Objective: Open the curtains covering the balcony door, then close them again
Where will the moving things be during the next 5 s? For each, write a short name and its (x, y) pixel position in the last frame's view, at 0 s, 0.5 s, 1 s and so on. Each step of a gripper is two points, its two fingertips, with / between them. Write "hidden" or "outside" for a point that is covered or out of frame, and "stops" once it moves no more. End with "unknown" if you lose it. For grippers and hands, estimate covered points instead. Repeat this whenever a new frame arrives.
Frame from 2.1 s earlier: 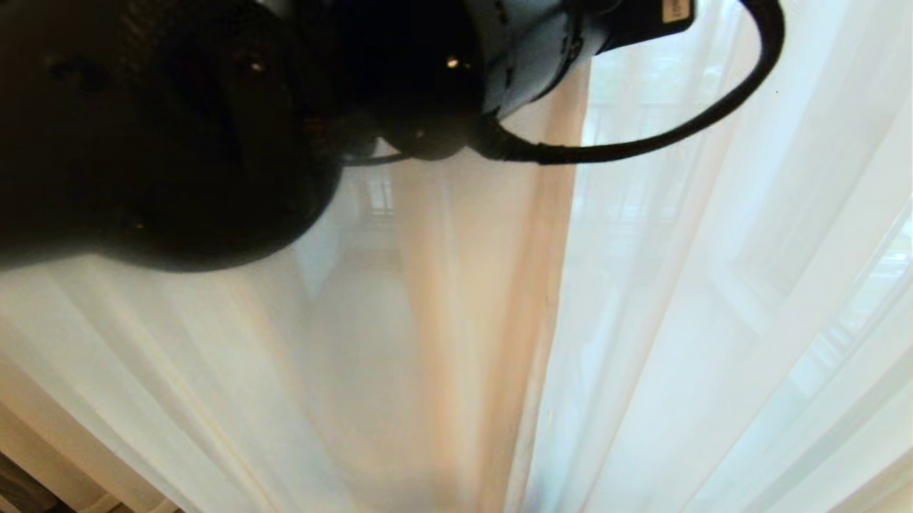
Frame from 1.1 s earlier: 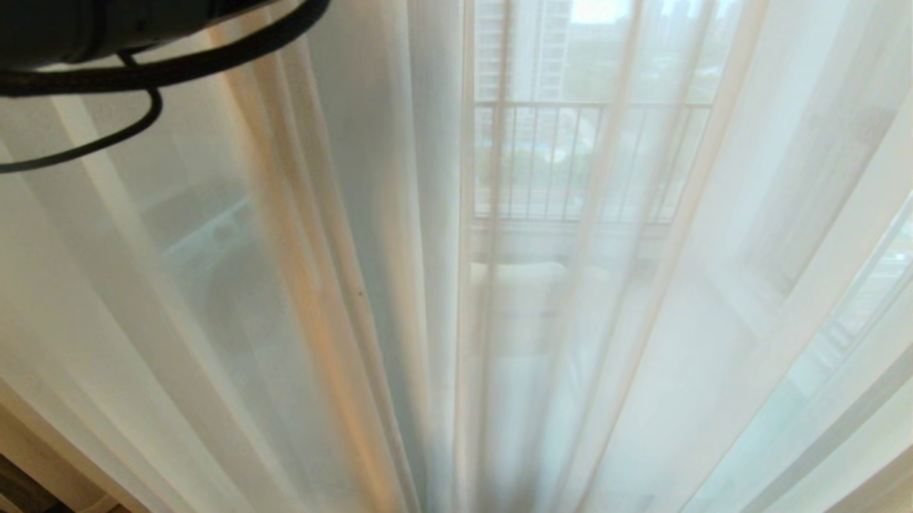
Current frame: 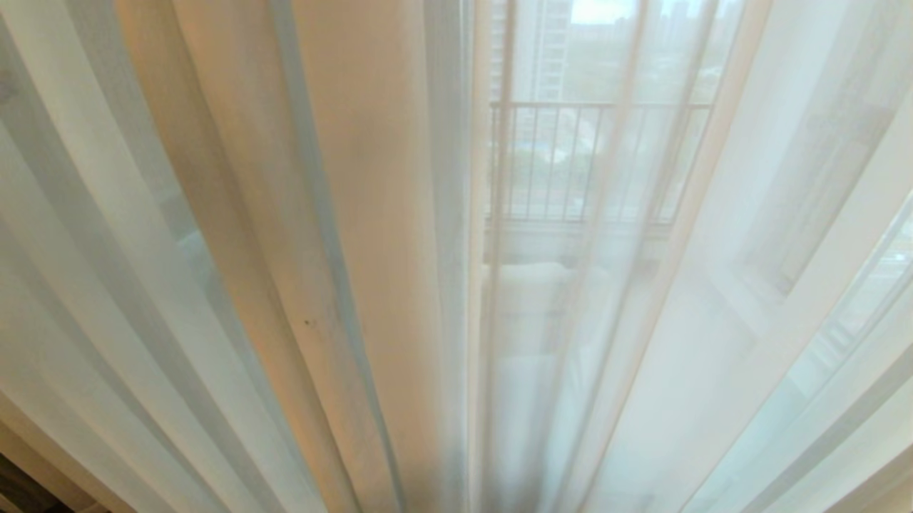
white sheer curtain: (171, 259) (165, 259) (163, 259) (163, 259) (163, 259) (163, 259) (163, 259) (163, 259) (164, 258) (174, 253) (192, 245)
brown heavy curtain: (20, 492) (20, 492) (20, 492) (20, 492) (20, 492) (20, 492) (20, 492) (20, 492) (20, 492) (22, 486) (27, 474)

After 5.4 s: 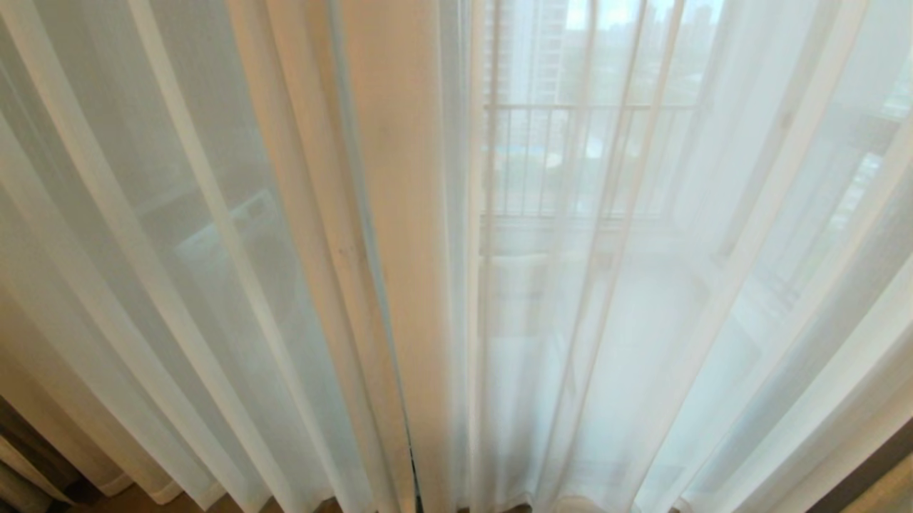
white sheer curtain: (207, 239) (212, 240) (189, 242) (151, 255) (116, 284) (96, 325) (78, 369) (68, 392) stops
brown heavy curtain: (887, 487) (887, 486) (881, 480) (866, 463) (850, 429) (836, 391) (823, 352) (815, 329) (813, 325) stops
brown heavy curtain: (31, 465) (34, 460) (27, 462) (18, 475) (10, 486) hidden hidden hidden hidden hidden hidden

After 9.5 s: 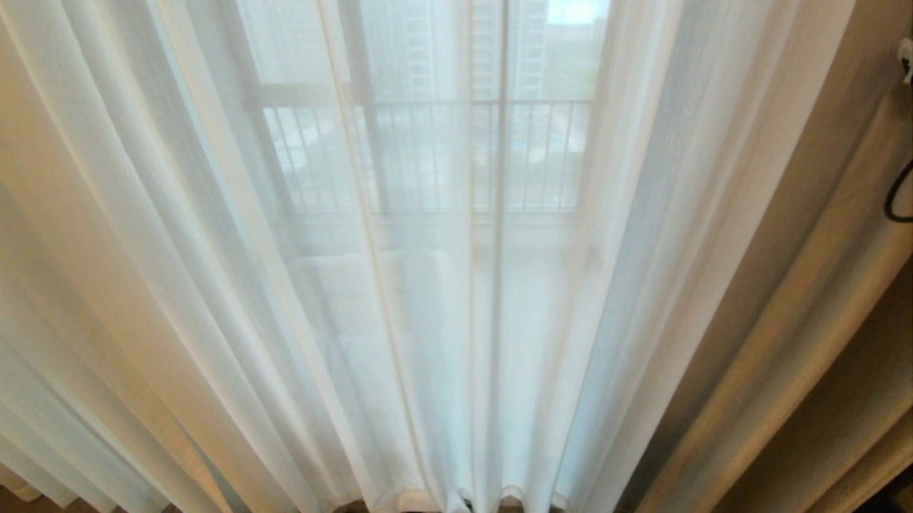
brown heavy curtain: (810, 322) (810, 322) (811, 323) (813, 327) (820, 351) (828, 385) (827, 378) (806, 304) (791, 276) (768, 265) (728, 262)
right gripper: (902, 44)/(912, 37) (886, 67)/(912, 56) (886, 70)/(912, 60) outside outside outside outside outside outside outside outside

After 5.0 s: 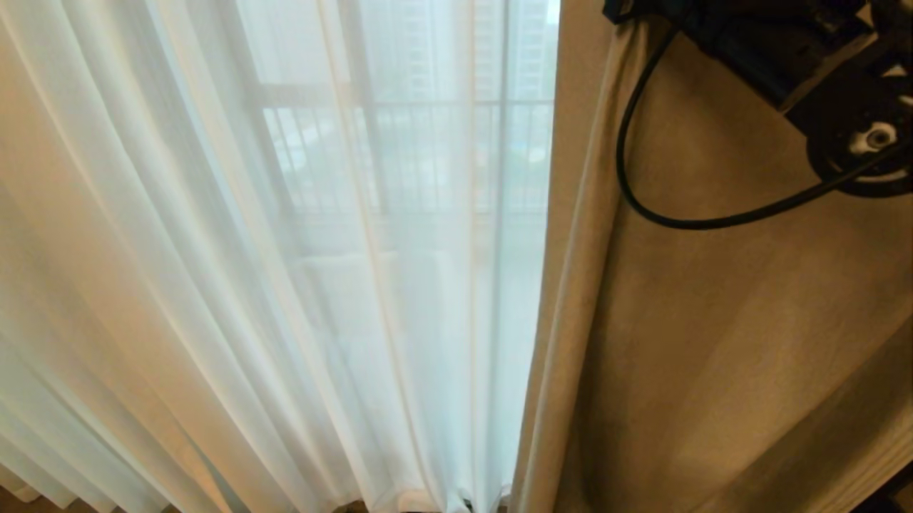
brown heavy curtain: (728, 262) (697, 260) (690, 258) (699, 259) (718, 262) (736, 266) (733, 264) (704, 258) (667, 250) (645, 244) (622, 238)
brown heavy curtain: hidden hidden hidden hidden hidden hidden (6, 504) (8, 502) (12, 497) (16, 493) (20, 488)
right gripper: outside outside outside outside outside outside (740, 40)/(830, 0) (807, 156)/(871, 110) (874, 272)/(912, 221) outside outside

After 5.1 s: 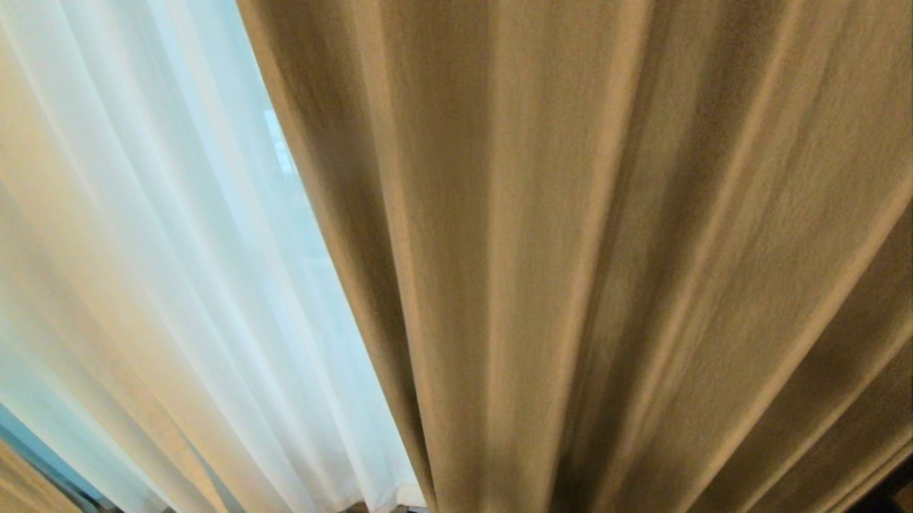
brown heavy curtain: (616, 237) (586, 234) (556, 234) (521, 236) (496, 239) (487, 243) (478, 247) (482, 245) (516, 239) (549, 239) (573, 239)
brown heavy curtain: (21, 487) (28, 480) (34, 473) (41, 467) (48, 461) (52, 454) (57, 447) (64, 439) (88, 369) (110, 328) (126, 302)

